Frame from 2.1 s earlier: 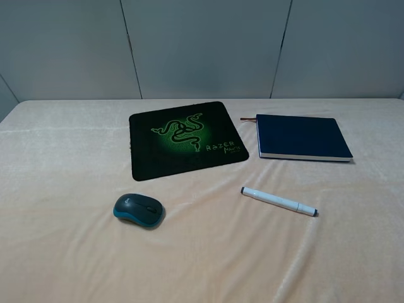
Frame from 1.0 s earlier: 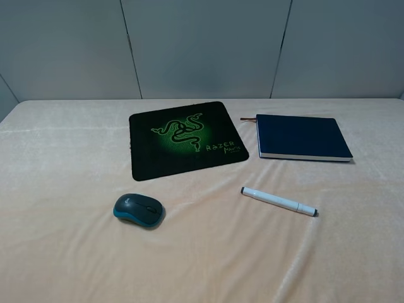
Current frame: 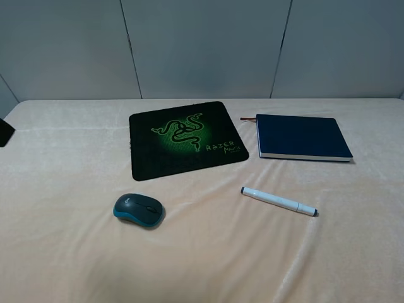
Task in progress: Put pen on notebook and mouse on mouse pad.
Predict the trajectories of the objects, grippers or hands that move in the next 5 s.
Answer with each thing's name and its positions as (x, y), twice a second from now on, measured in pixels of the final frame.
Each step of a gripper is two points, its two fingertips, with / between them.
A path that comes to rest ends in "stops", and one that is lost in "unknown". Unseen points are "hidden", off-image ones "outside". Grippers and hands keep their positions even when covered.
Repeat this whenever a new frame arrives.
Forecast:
dark grey and blue mouse: (139, 210) (139, 210) (139, 210) (139, 210) (139, 210) (139, 210) (139, 211) (140, 213) (141, 202) (149, 165) (160, 134)
left gripper: (9, 140)/(0, 121) (78, 196)/(79, 167) (109, 224)/(118, 193) (129, 234)/(140, 199) (129, 235)/(141, 198) (127, 236)/(140, 196) (122, 239)/(138, 199) (122, 232)/(136, 201) (125, 222)/(137, 190) (138, 185)/(145, 155) (159, 148)/(155, 125)

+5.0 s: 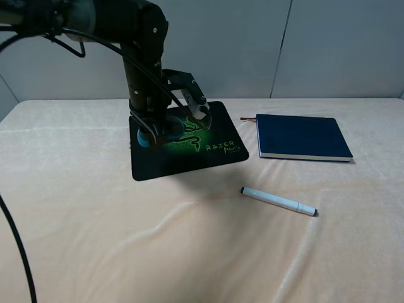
dark grey and blue mouse: (161, 131) (179, 133) (184, 138) stops
left gripper: (160, 145)/(156, 123) (180, 145)/(174, 125) (184, 150)/(177, 130) (183, 138)/(168, 115) (181, 126)/(159, 101) (179, 115)/(150, 86) outside outside outside outside outside

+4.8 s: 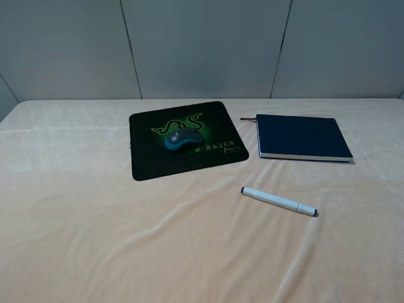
right gripper: outside outside outside outside (382, 147)/(400, 122) (335, 158)/(349, 135) (283, 176)/(294, 154) (266, 187)/(280, 163) (259, 196)/(274, 172) (257, 202)/(272, 178) (257, 208)/(272, 183)

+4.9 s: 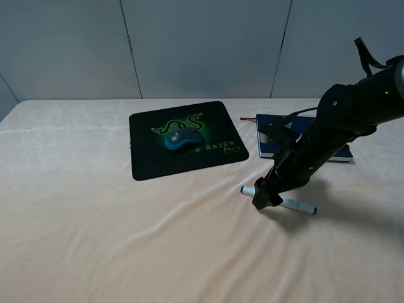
white marker pen: (278, 200) (278, 200) (278, 200) (277, 201) (278, 209) (277, 195) (270, 152) (283, 145) (296, 137) (297, 134) (295, 133)
right gripper: (256, 207)/(271, 182) (259, 211)/(273, 185) (252, 214)/(269, 187) (249, 217)/(260, 193) (250, 219)/(258, 200) (246, 197)/(254, 181) (239, 149)/(249, 139) (259, 140)/(268, 132) (280, 130)/(287, 125) (283, 126)/(290, 122) (278, 127)/(294, 119)

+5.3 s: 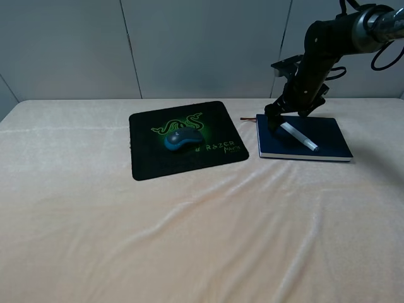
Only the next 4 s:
right gripper: (272, 129)/(303, 116) (283, 121)/(318, 109) outside outside outside outside outside outside outside

